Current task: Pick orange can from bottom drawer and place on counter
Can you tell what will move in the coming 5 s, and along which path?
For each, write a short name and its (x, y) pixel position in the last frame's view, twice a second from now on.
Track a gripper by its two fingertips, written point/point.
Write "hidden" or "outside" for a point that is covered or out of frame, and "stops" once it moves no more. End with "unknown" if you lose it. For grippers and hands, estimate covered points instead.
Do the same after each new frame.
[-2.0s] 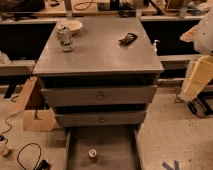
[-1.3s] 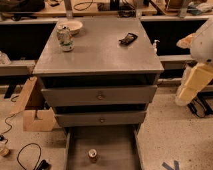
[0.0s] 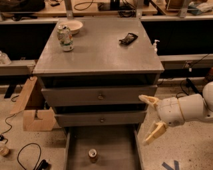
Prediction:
robot gripper: (139, 97)/(144, 144) (137, 100)/(139, 146) (127, 110)/(126, 151) (118, 118)/(116, 156) (113, 121)/(111, 157) (109, 123)/(107, 158) (102, 126)/(101, 159) (98, 131)/(97, 164) (96, 134)/(95, 166) (95, 136)/(95, 167) (95, 137)/(97, 167)

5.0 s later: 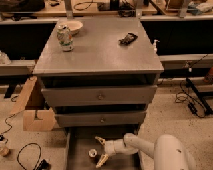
orange can: (93, 156) (93, 156) (95, 154) (98, 151) (101, 148) (108, 134) (115, 120) (119, 113) (122, 106) (128, 87) (133, 69)
robot gripper: (95, 137)/(97, 167) (91, 142)/(92, 165) (91, 143)/(92, 161) (93, 141)/(94, 156) (96, 140)/(96, 152) (103, 126)/(103, 137) (109, 111)/(109, 122) (112, 103)/(111, 114) (116, 96)/(114, 107) (122, 76)/(120, 87) (128, 56)/(125, 66)

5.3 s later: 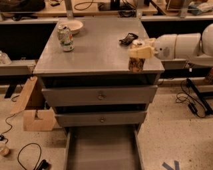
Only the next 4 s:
orange can: (137, 56) (140, 44) (141, 44) (141, 48) (140, 47) stops
robot gripper: (132, 43)/(129, 52) (135, 31)/(130, 40) (137, 32)/(132, 40) (137, 37)/(133, 44) (136, 36)/(132, 43) (143, 34)/(129, 46) (150, 32)/(127, 49) (164, 21)/(140, 47) (177, 10)/(153, 44)

